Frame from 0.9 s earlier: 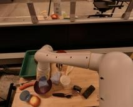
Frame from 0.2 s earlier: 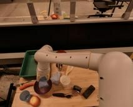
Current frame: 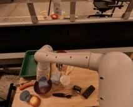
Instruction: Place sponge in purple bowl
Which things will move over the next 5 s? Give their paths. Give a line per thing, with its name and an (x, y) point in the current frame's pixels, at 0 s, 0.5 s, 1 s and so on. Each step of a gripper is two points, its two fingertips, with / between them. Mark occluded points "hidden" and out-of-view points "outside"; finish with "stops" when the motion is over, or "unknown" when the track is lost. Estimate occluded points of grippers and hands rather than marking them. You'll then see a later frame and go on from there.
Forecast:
blue sponge: (43, 82) (44, 82) (44, 83) (44, 85) stops
robot's right gripper: (43, 79)/(41, 79) (48, 78)/(37, 80) (50, 77)/(34, 80) (50, 77)/(34, 79) (51, 76)/(34, 78) (51, 73)/(35, 75) stops

